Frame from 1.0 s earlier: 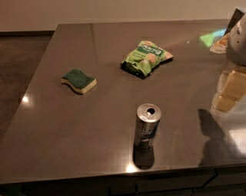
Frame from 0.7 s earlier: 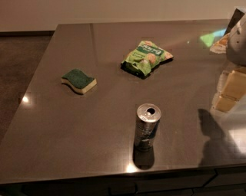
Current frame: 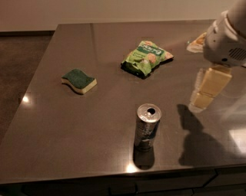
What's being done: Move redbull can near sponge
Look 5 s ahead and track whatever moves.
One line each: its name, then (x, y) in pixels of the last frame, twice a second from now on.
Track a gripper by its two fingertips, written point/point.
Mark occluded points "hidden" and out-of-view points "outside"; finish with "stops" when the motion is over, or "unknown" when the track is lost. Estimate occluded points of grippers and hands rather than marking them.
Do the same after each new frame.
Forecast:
redbull can: (147, 127) (147, 127) (147, 127) (147, 127) (147, 127) (145, 125) (141, 116) (136, 103) (125, 83) (109, 76) (100, 74)
robot gripper: (194, 109)/(188, 49) (183, 119)/(170, 58) (173, 131)/(155, 68) (165, 141)/(144, 76) (160, 149)/(136, 81) (146, 136)/(133, 98) (138, 122)/(130, 96) (132, 107)/(127, 84) (118, 83)/(117, 64) (100, 74)/(102, 57) (91, 73)/(93, 57)

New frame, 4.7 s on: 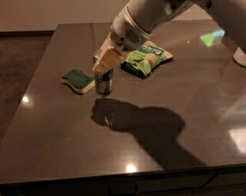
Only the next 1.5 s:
redbull can: (103, 73) (99, 75) (94, 77) (91, 78)
robot gripper: (94, 71)/(97, 55) (90, 74)/(91, 58) (85, 76)/(86, 61) (82, 78)/(82, 63)

